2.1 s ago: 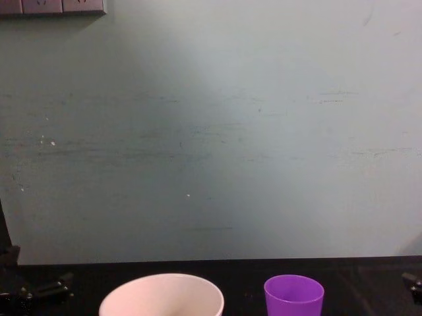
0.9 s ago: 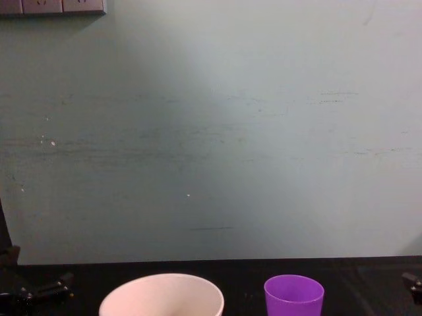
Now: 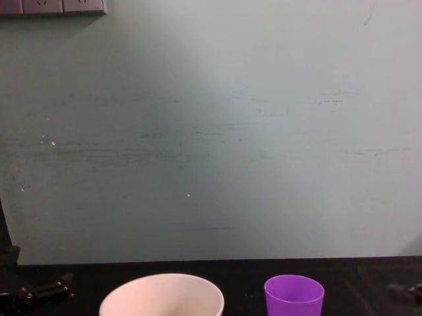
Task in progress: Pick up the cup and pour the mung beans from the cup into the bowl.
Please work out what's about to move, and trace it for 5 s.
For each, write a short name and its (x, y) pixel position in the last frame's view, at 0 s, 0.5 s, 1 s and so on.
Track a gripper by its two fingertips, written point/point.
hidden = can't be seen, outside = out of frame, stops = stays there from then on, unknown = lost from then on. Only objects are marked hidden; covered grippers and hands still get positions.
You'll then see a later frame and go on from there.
purple plastic cup: (293, 313) (293, 313) (290, 311) (287, 310) (287, 290) (288, 253) (287, 246) stops
robot's right gripper: outside/(393, 291) outside/(339, 299) (271, 315)/(314, 290) (256, 315)/(299, 290) (261, 289)/(294, 272) (262, 237)/(293, 224) stops

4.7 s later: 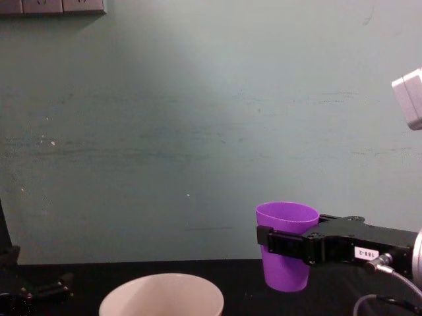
purple plastic cup: (287, 246) (287, 246) (287, 246) (287, 246) (287, 246) (287, 246) (286, 246) (264, 242) (242, 241) (221, 241) (205, 243)
robot's right gripper: (261, 236)/(293, 223) (261, 236)/(293, 223) (261, 236)/(293, 223) (261, 236)/(293, 223) (261, 236)/(293, 223) (261, 236)/(293, 223) (261, 236)/(293, 223) (240, 245)/(267, 217) (213, 249)/(233, 209) (201, 260)/(211, 214) (193, 268)/(196, 221)

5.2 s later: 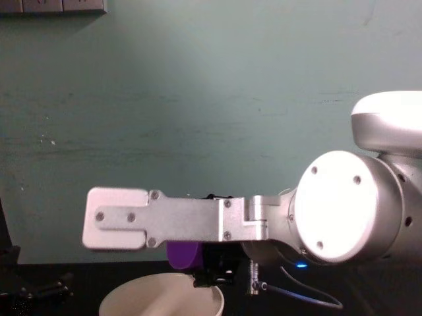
purple plastic cup: (200, 244) (198, 249) (197, 248) (196, 248) (194, 248) (194, 247) (194, 247) (194, 246) (194, 240) (194, 234) (191, 229)
robot's right gripper: (193, 268)/(193, 220) (193, 273)/(187, 225) (194, 276)/(184, 229) (191, 278)/(179, 231) (191, 278)/(178, 232) (191, 277)/(176, 231) (194, 278)/(177, 232) (194, 278)/(177, 232) (193, 275)/(175, 230) (193, 270)/(173, 225) (196, 251)/(164, 217)

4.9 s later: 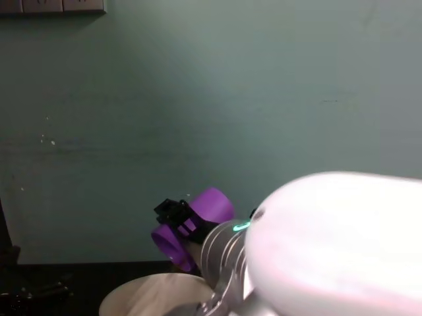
purple plastic cup: (193, 229) (184, 226) (187, 219) (197, 209) (209, 203) (220, 196) (221, 195) (256, 195) (276, 223) (289, 258) (294, 282)
robot's right gripper: (195, 252)/(166, 216) (193, 249)/(156, 219) (187, 246)/(145, 223) (196, 234)/(171, 194) (209, 215)/(218, 167) (212, 217)/(222, 169) (211, 217)/(221, 168) (237, 212)/(257, 166) (276, 216)/(314, 190) (266, 250)/(301, 231) (266, 287)/(300, 270)

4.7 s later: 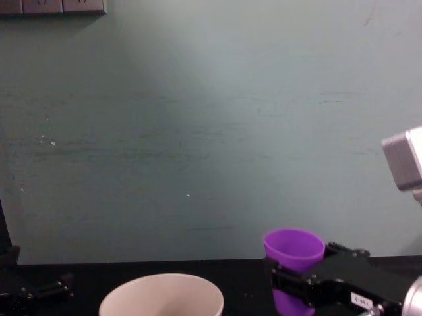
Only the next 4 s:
purple plastic cup: (294, 272) (294, 289) (294, 306) (294, 313) stops
robot's right gripper: (268, 265)/(302, 248) (265, 296)/(298, 279) (265, 302)/(301, 284) (262, 294)/(310, 272) (286, 198)/(337, 180) (351, 217)/(402, 199) (360, 268)/(411, 251) stops

